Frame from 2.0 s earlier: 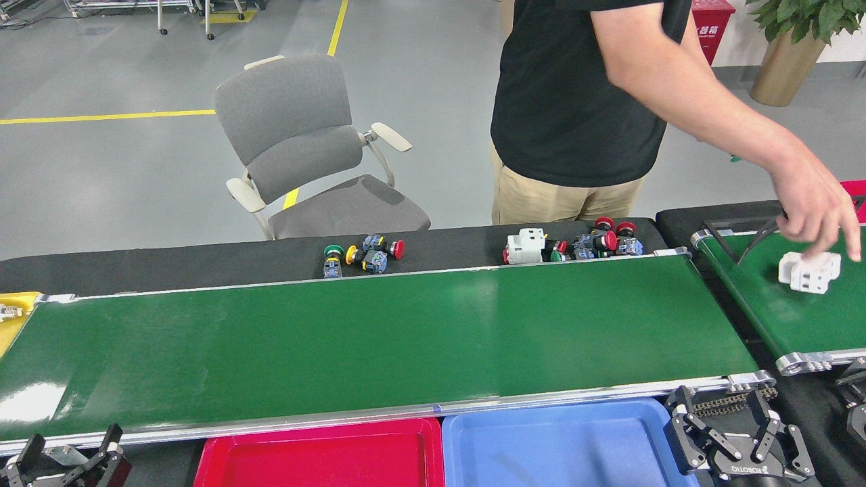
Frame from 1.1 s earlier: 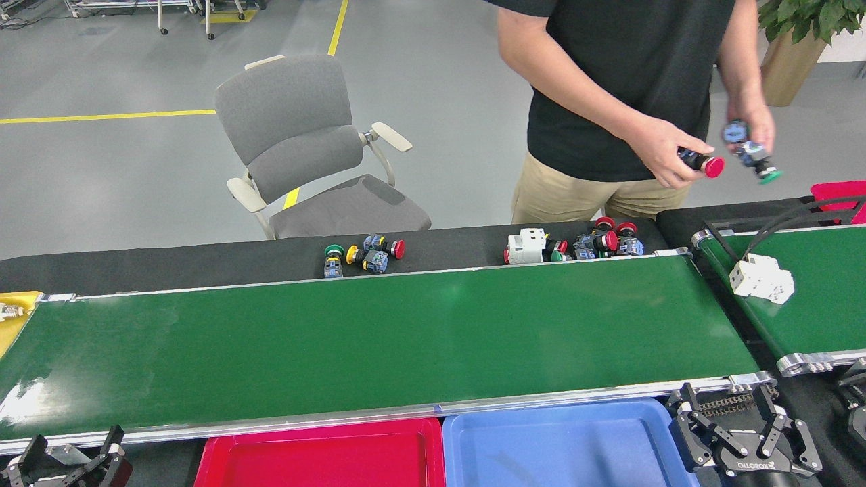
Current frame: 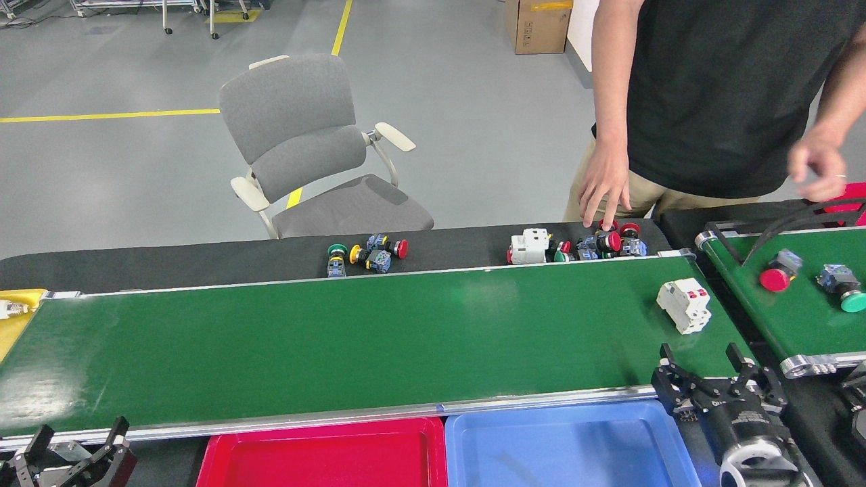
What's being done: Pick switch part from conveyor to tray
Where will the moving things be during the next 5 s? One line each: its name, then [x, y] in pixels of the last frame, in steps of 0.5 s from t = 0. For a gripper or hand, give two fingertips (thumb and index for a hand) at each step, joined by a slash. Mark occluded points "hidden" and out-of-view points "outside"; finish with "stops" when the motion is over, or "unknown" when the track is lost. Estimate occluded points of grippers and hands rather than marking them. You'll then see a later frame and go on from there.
white circuit breaker: [685, 304] [658, 306] [628, 306] [625, 415] [625, 470] stops
red push-button switch: [781, 271] [752, 278] [711, 300] [670, 300] [652, 307] [628, 312] [597, 313] [564, 311] [522, 311] [427, 338] [370, 478]
green push-button switch: [842, 287] [808, 292] [772, 294] [703, 304] [688, 311] [666, 316] [633, 318] [594, 317] [542, 319] [448, 360] [393, 449]
green push-button switch: hidden [858, 292] [834, 297] [784, 294] [737, 321] [699, 338] [665, 332] [629, 317] [604, 315] [572, 316] [546, 319]
red push-button switch: [599, 245] [603, 246] [611, 216] [809, 242] [809, 268] [809, 285] [776, 288] [719, 286] [679, 283] [646, 283] [623, 285]
red push-button switch: [606, 234] [609, 235] [626, 201] hidden hidden [863, 271] [839, 278] [801, 280] [769, 287] [715, 303] [678, 310]
red push-button switch: [553, 248] [556, 249] [555, 249] [546, 248] [556, 249] [560, 250] [560, 250] [706, 189] [847, 288] [814, 298] [781, 302]
green push-button switch: [572, 256] [575, 256] [616, 231] [594, 229] [595, 232] [601, 234] [598, 235] [829, 185] [859, 274] [833, 280] [802, 281]
red push-button switch: [632, 241] [637, 243] [674, 204] hidden hidden hidden [836, 407] [835, 407] [836, 407] hidden hidden
hand on the left: [629, 210]/[606, 229] [620, 229]/[602, 252] [632, 210]/[597, 228] [814, 231]/[832, 254] [646, 172]/[637, 190] [571, 137]/[560, 148] [566, 207]/[555, 226] [714, 177]/[695, 199] [780, 200]/[776, 222] [621, 156]/[612, 167] [805, 12]/[812, 28]
hand on the right: [797, 177]/[807, 195] [636, 216]/[656, 242] [668, 187]/[676, 221] outside [829, 248]/[862, 265] [841, 230]/[865, 237] [605, 231]/[627, 246] [809, 181]/[846, 192] outside outside outside
robot's left gripper: [52, 430]/[122, 423] [55, 426]/[124, 419] [66, 418]/[133, 412] [55, 425]/[123, 416] [61, 427]/[128, 420] [61, 427]/[129, 420] [64, 423]/[131, 416] [65, 418]/[132, 410] [66, 417]/[132, 409] [65, 421]/[131, 413] [62, 425]/[128, 417]
robot's right gripper: [731, 350]/[668, 351] [701, 314]/[645, 314] [627, 309]/[627, 309] [659, 408]/[601, 419] [697, 391]/[637, 388] [688, 352]/[629, 350] [652, 336]/[598, 335] [607, 320]/[556, 323] [547, 315]/[545, 316] [461, 337]/[459, 339] [403, 411]/[375, 473]

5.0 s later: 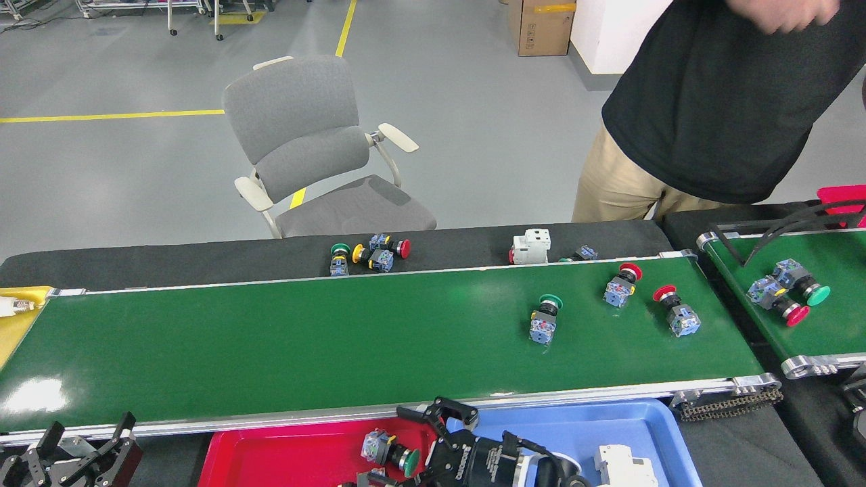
white circuit breaker: [625, 469] hidden hidden hidden hidden [619, 467] [608, 465] [602, 464] [608, 460] [622, 466] [646, 478]
white circuit breaker: [530, 248] [528, 248] [532, 249] [726, 255] [820, 293] [765, 296] [705, 299] [666, 302] [651, 310] [640, 320] [650, 335]
red push-button switch: [368, 483] [364, 482] [368, 481] [370, 480] [368, 481] [359, 482] [348, 484] [343, 484] [352, 483] [363, 479] [383, 474]
green push-button switch: [391, 452] [401, 445] [403, 445] [405, 444] [403, 444] [394, 446] [382, 449] [377, 450] [386, 446] [400, 443] [423, 440]
green push-button switch: [545, 319] [514, 322] [487, 324] [460, 325] [428, 328] [387, 331] [340, 338] [306, 342] [291, 337] [290, 346] [349, 390]
red push-button switch: [622, 285] [592, 287] [570, 289] [545, 290] [516, 292] [475, 293] [430, 296] [397, 299] [380, 301] [367, 301] [375, 297]
red push-button switch: [677, 310] [647, 313] [623, 316] [595, 319] [534, 334] [463, 356] hidden hidden hidden hidden hidden
red push-button switch: [779, 302] [702, 334] [679, 337] [653, 340] [620, 340] [577, 339] [531, 338] [497, 340] [478, 343] [469, 336] [463, 342]
green push-button switch: [801, 281] [760, 285] [708, 308] [670, 319] [640, 320] [598, 318] [552, 316] [518, 317] [501, 321] [489, 325] [485, 335]
red push-button switch: hidden [857, 280] [830, 288] [797, 292] [742, 300] [668, 309] [622, 306] [587, 305] [571, 311] [559, 319] [565, 327]
green push-button switch: [585, 253] [588, 250] [709, 194] hidden hidden [826, 262] [768, 256] [729, 257] [723, 278] [700, 312] [711, 332]
green push-button switch: [338, 260] [336, 261] [341, 259] [344, 258] [340, 259] [394, 234] [548, 163] [753, 169] [785, 253] [776, 268] [801, 297]
yellow push-button switch: [372, 257] [370, 258] [375, 256] [377, 256] [374, 257] [422, 239] [561, 189] [769, 190] [842, 230] [836, 246] [850, 268]
red push-button switch: [390, 245] [387, 246] [393, 245] [395, 245] [392, 245] [440, 222] [578, 161] [787, 159] [848, 211] [843, 225] [858, 252]
hand on the left: [812, 7]/[820, 23] [601, 214]/[580, 241] [567, 227]/[556, 249] [729, 239]/[722, 264] [698, 239]/[673, 260] [489, 195]/[459, 205] [582, 145]/[581, 172] [729, 137]/[736, 168] [613, 138]/[605, 156] [520, 117]/[515, 127] [570, 116]/[562, 126]
hand on the right: outside outside [752, 150]/[775, 172] outside outside [668, 155]/[667, 172] [634, 133]/[642, 148] [640, 156]/[637, 167] [695, 142]/[692, 151] [723, 102]/[716, 113] [593, 4]/[585, 19]
robot's left gripper: [61, 426]/[128, 418] [80, 415]/[145, 416] [68, 423]/[135, 419] [69, 421]/[136, 417] [70, 419]/[137, 416] [90, 412]/[155, 412] [238, 353]/[289, 372] [241, 354]/[291, 367] [252, 348]/[301, 359] [286, 335]/[289, 336] [336, 424]/[373, 468]
robot's right gripper: [406, 407]/[377, 468] [619, 393]/[562, 393] [652, 357]/[593, 351] [614, 333]/[568, 329] [564, 323]/[559, 323] [429, 406]/[390, 460] [466, 395]/[421, 434] [584, 382]/[525, 384] [516, 350]/[461, 359] [514, 329]/[461, 337] [490, 326]/[486, 327]

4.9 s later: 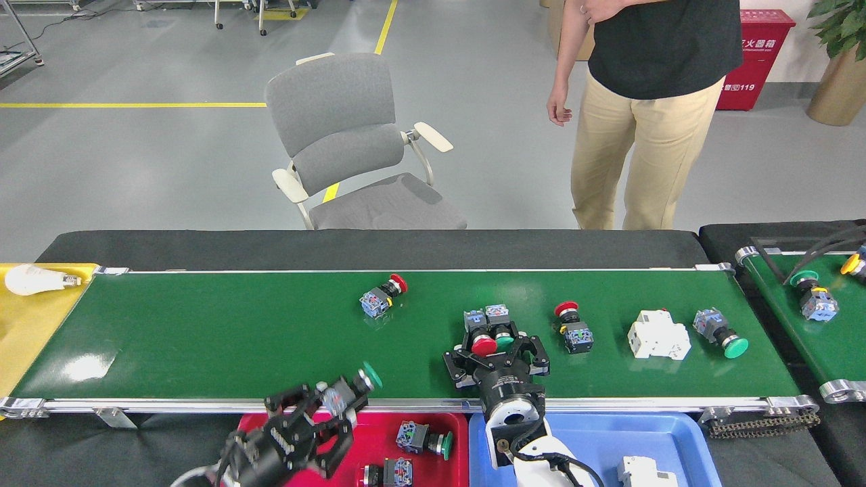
white circuit breaker: [648, 479] [638, 476] [628, 471] [602, 463] [600, 458] [600, 456] [618, 462] stops
white circuit breaker: [659, 335] [617, 333] [577, 329] [514, 325] [481, 328] [456, 329] [449, 329] [510, 331] [541, 449] [543, 458] [544, 459]
red push-button switch: [384, 473] [376, 475] hidden [345, 486] [349, 484] [350, 483] [364, 480] stops
green push-button switch: [425, 440] [415, 441] [405, 440] [381, 446] [379, 446] [380, 445] [395, 441] stops
green push-button switch: [349, 390] hidden [346, 449] [322, 459] [321, 459] [322, 457] [338, 450] stops
red push-button switch: [383, 296] [344, 299] [305, 304] [238, 321] [205, 324] [176, 327] [215, 325] [281, 465] [324, 472] [297, 459] [290, 459]
red push-button switch: [479, 334] [403, 369] hidden hidden hidden hidden hidden hidden hidden hidden hidden
green push-button switch: [501, 329] [426, 357] hidden hidden hidden hidden hidden hidden hidden hidden hidden
red push-button switch: [574, 327] [533, 326] [493, 325] [432, 327] [399, 331] [369, 334] [359, 333] [338, 335] [297, 342] [266, 345] [237, 346]
green push-button switch: [720, 333] [678, 329] [638, 323] [573, 315] [541, 317] [513, 320] [504, 326] [503, 318] [466, 327] [435, 329] [408, 332]
green push-button switch: [813, 296] [754, 301] [725, 328] [656, 313] [624, 315] [596, 319] [589, 328] [572, 334] [532, 337] [502, 338] [470, 338]
yellow push-button switch: [858, 268] [822, 268] [788, 271] [729, 264] [668, 295] [635, 307] [631, 318] [614, 324] [577, 325] [547, 327] [518, 330]
red push-button switch: [863, 253] [835, 248] [795, 248] [729, 241] [711, 253] [663, 260] [658, 275] [646, 281] [609, 281] [581, 283] [555, 286]
hand on the left: [570, 116]/[562, 126] outside outside [505, 141]/[494, 153] [498, 95]/[491, 107] [500, 101]/[492, 112] [523, 117]/[516, 130] [516, 137]/[509, 149] [482, 145]/[477, 157] [471, 145]/[465, 153] [477, 142]/[472, 148]
hand on the right: [593, 4]/[585, 19] outside outside [516, 207]/[528, 216] [546, 109]/[550, 122] outside [694, 8]/[702, 23] [690, 3]/[697, 11] outside [622, 102]/[619, 113] [642, 121]/[637, 131]
robot's left gripper: [336, 386]/[370, 418] [237, 403]/[289, 418] [178, 404]/[235, 410] [132, 363]/[189, 369] [148, 344]/[199, 349] [146, 326]/[193, 325] [211, 321]/[217, 322] [267, 455]/outside [138, 443]/[199, 443] [182, 393]/[242, 401] [181, 362]/[238, 365]
robot's right gripper: [494, 327]/[487, 328] [420, 358]/[405, 367] [377, 405]/[330, 458] [563, 365]/[506, 371] [511, 340]/[458, 350] [484, 316]/[433, 331] [448, 323]/[442, 325] [508, 320]/[500, 323] [563, 399]/[509, 424] [617, 377]/[558, 383] [540, 324]/[510, 328]

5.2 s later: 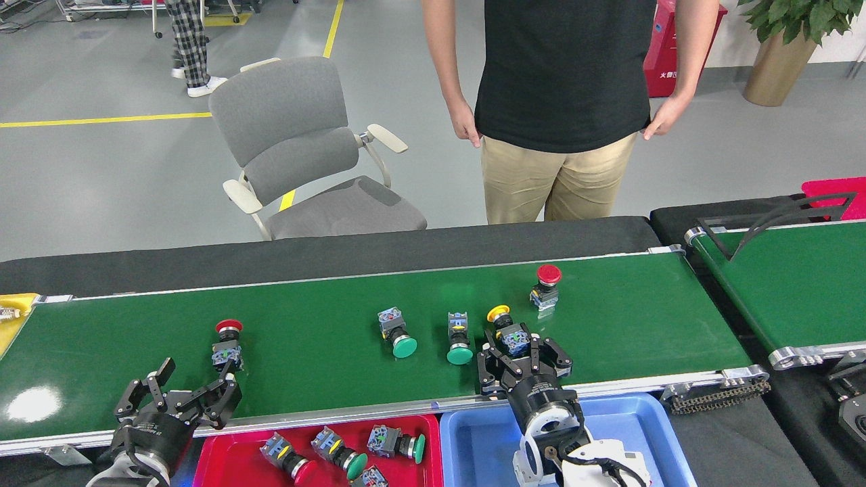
white circuit breaker: [618, 464] [604, 459] [609, 461] [606, 461] [604, 461] [593, 457] [590, 456] [588, 454] [595, 456] stops
white circuit breaker: [544, 460] [532, 454] [536, 456] [533, 456] [532, 456] [522, 454] [519, 453] [517, 451] [524, 452] stops
green push-button switch: [396, 444] [384, 445] [387, 445] [384, 446] [383, 447] [372, 450] [370, 450] [370, 448] [377, 447] stops
green push-button switch: [340, 453] [325, 457] [318, 463] [315, 464] [314, 465] [303, 470] [301, 470] [301, 469] [308, 466] [311, 467] [319, 466]
red push-button switch: [288, 459] [274, 464] [279, 463] [275, 465] [273, 467] [260, 475] [258, 474] [257, 474] [267, 471] stops
red push-button switch: [227, 346] [180, 357] [234, 380] hidden hidden hidden hidden hidden hidden hidden hidden
green push-button switch: [398, 333] [353, 338] [328, 341] [293, 347] [258, 353] [210, 365] [178, 370] [144, 374] [165, 381] [275, 463] hidden
green push-button switch: [459, 338] [414, 341] [390, 345] [356, 350] [320, 356] [273, 366] [244, 366] [216, 357] [202, 354] [203, 355] [169, 360]
yellow push-button switch: [507, 331] [426, 355] [376, 468] [374, 478] [372, 478] [362, 480] [360, 480] [359, 478] [367, 476] stops
red push-button switch: [545, 287] [502, 287] [481, 291] [449, 295] [417, 298] [373, 304] [344, 309] [312, 313] [293, 316] [268, 318] [235, 323]
hand on the left: [479, 141]/[475, 146] [467, 161]/[458, 168] [487, 157]/[477, 164] [485, 156]/[477, 163] [487, 167]/[478, 172] [468, 170]/[457, 172] [466, 168]/[455, 171] [463, 169]/[454, 173] [473, 170]/[464, 173] stops
hand on the right: [649, 127]/[644, 138] [612, 163]/[609, 171] [614, 170]/[600, 193] [624, 178]/[618, 196] [614, 192]/[610, 202] [601, 189]/[602, 199] [592, 189]/[591, 200] [592, 189]/[590, 199] [600, 192]/[599, 201] stops
robot's left gripper: [175, 361]/[231, 363] [178, 364]/[210, 363] [232, 390]/[243, 394] [220, 461]/[272, 484] [84, 465]/[155, 453] [133, 416]/[198, 413] [131, 399]/[192, 392] [133, 375]/[177, 366] [164, 366]/[172, 365] [226, 453]/[274, 483] [80, 458]/[151, 444]
robot's right gripper: [513, 328]/[508, 329] [441, 345]/[433, 349] [386, 414]/[341, 469] [615, 378]/[558, 386] [652, 376]/[593, 383] [649, 380]/[590, 387] [642, 375]/[584, 386] stops

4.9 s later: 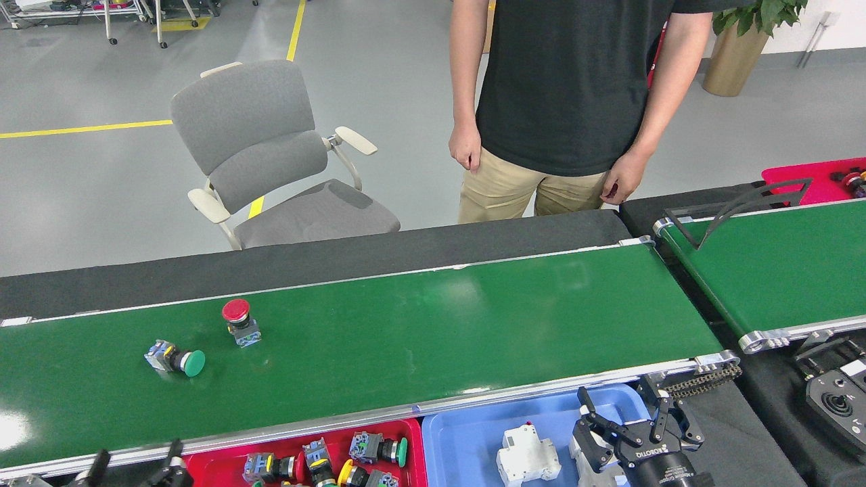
white circuit breaker: [598, 459] [591, 457] [591, 457] [585, 453] [590, 455] [598, 459] [600, 460] [601, 461] [605, 463] [614, 465] [627, 471]
white circuit breaker: [528, 455] [521, 453] [521, 453] [516, 450] [519, 452] [528, 455] [529, 455] [531, 455] [534, 456] [542, 458] [556, 463]
green push-button switch: [379, 448] [372, 449] [372, 449] [365, 450] [371, 449] [379, 448] [381, 448] [382, 447] [386, 446] [392, 445] [408, 442]
green push-button switch: [319, 465] [314, 468] [314, 468] [307, 469] [312, 466] [321, 464] [322, 464] [324, 463] [327, 461] [335, 460] [350, 456]
red push-button switch: [273, 468] [268, 471] [268, 471] [261, 473] [266, 470] [275, 465] [278, 464] [279, 462] [283, 460] [290, 456] [307, 448]
green push-button switch: [175, 358] [129, 371] [98, 375] [54, 383] [82, 371] [220, 422] [278, 484] [282, 484] [287, 484] [294, 482] [309, 475]
yellow push-button switch: [369, 478] [363, 479] [363, 479] [356, 480] [361, 479] [370, 478] [371, 477] [373, 477] [375, 475] [382, 475] [396, 472]
red push-button switch: [241, 322] [198, 332] [167, 335] [122, 346] [114, 342] [212, 315] [190, 331] [161, 333] [136, 334] [117, 330] [114, 318]
hand on the left: [478, 166]/[468, 170] [468, 168]/[459, 170] [470, 168]/[460, 170] [459, 168]/[449, 170] [467, 168]/[458, 171] [479, 168]/[470, 172] [482, 167]/[473, 170] [486, 167]/[476, 170] [490, 166]/[480, 169] [503, 169]/[493, 172] [520, 168]/[511, 170]
hand on the right: [606, 191]/[602, 200] [595, 189]/[594, 199] [597, 189]/[595, 199] [587, 188]/[585, 198] [594, 190]/[593, 199] [608, 192]/[605, 202] [605, 172]/[602, 182] [576, 58]/[569, 69] outside outside outside
robot's left gripper: [98, 455]/[167, 444] [75, 422]/[145, 407] [72, 393]/[136, 376] [40, 386]/[100, 365] [76, 366]/[87, 362] [206, 438]/[242, 456] [169, 453]/[224, 461] [61, 461]/[134, 448] [56, 472]/[129, 462] [56, 464]/[129, 454] [60, 434]/[132, 424]
robot's right gripper: [642, 380]/[584, 391] [638, 380]/[580, 392] [636, 378]/[579, 390] [637, 376]/[579, 388] [636, 373]/[578, 385] [639, 373]/[581, 384] [643, 371]/[585, 381] [643, 371]/[584, 382] [641, 371]/[583, 381] [649, 371]/[589, 379] [654, 371]/[594, 376]

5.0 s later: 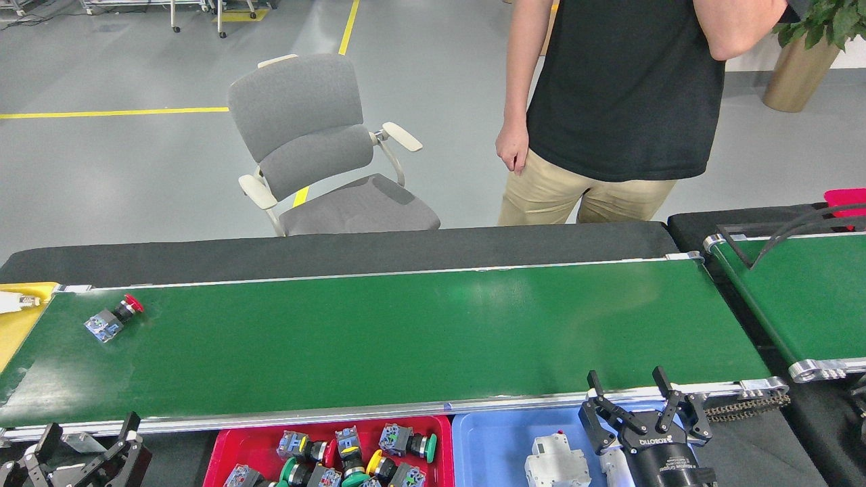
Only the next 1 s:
red push-button switch: [114, 318] [86, 320] [50, 325]
hand on the left: [521, 168]/[511, 170] [494, 153]/[486, 157] [434, 168]/[424, 171]
robot's right gripper: [655, 371]/[595, 375] [664, 385]/[601, 389] [695, 388]/[631, 390]

